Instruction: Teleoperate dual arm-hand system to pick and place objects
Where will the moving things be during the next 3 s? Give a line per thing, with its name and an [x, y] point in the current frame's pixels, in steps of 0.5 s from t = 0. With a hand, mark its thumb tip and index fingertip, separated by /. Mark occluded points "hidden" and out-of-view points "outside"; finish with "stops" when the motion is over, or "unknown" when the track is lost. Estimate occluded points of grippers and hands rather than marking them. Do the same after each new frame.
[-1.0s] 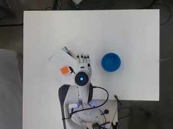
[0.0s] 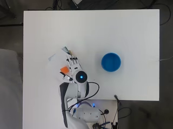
orange cube: [65, 70] hidden [67, 63] [94, 47] [114, 48] hidden hidden
five-fingered robot hand: [60, 72]/[67, 56] [61, 72]/[56, 66] [62, 65]/[64, 57] [87, 46]/[91, 38] [108, 48]/[113, 41] [108, 56]/[113, 50] [106, 59]/[112, 48]

